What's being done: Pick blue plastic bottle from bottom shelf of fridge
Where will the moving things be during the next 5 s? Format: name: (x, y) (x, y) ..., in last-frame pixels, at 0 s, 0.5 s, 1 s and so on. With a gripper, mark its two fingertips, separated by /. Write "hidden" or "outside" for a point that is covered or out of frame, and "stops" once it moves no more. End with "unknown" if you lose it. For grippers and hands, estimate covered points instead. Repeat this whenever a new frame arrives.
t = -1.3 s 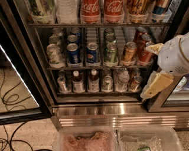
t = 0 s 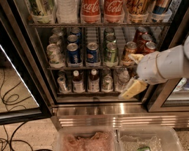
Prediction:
robot gripper: (128, 56)/(120, 98) (114, 63)/(108, 104) (109, 67)/(102, 105) (109, 68)/(99, 105) (108, 70)/(95, 104) (107, 72)/(91, 103) (104, 73)/(91, 105) (104, 73)/(91, 104) (104, 74)/(91, 104) (104, 74)/(91, 104) (103, 74)/(89, 103)

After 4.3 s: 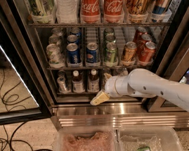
robot gripper: (104, 74)/(91, 104) (103, 74)/(90, 103) (102, 74)/(88, 102) (100, 73)/(86, 101) (99, 74)/(85, 101) (99, 73)/(85, 99) (100, 72)/(85, 97) (98, 72)/(83, 97) stops

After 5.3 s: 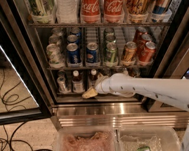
blue-labeled plastic bottle: (94, 81) (94, 81) (92, 82) (91, 83) (91, 83) (91, 82) (90, 82) (91, 81) (92, 80) (91, 82) (90, 84)
robot gripper: (98, 73)/(82, 96) (98, 73)/(82, 96) (96, 75)/(84, 91) (95, 76)/(87, 86) (95, 76)/(87, 86) (95, 76)/(87, 86) (94, 76)/(86, 86) (95, 74)/(87, 84) (96, 73)/(88, 83) (95, 74)/(87, 85) (94, 75)/(87, 87)

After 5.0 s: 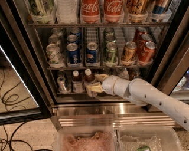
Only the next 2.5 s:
blue-labeled plastic bottle: (90, 84) (91, 91) (95, 100) (98, 106) (97, 107) (96, 109)
robot gripper: (94, 75)/(87, 87) (95, 81)/(89, 95) (98, 89)/(93, 104) (101, 96)/(95, 111) (100, 96)/(94, 113) (100, 97)/(94, 114)

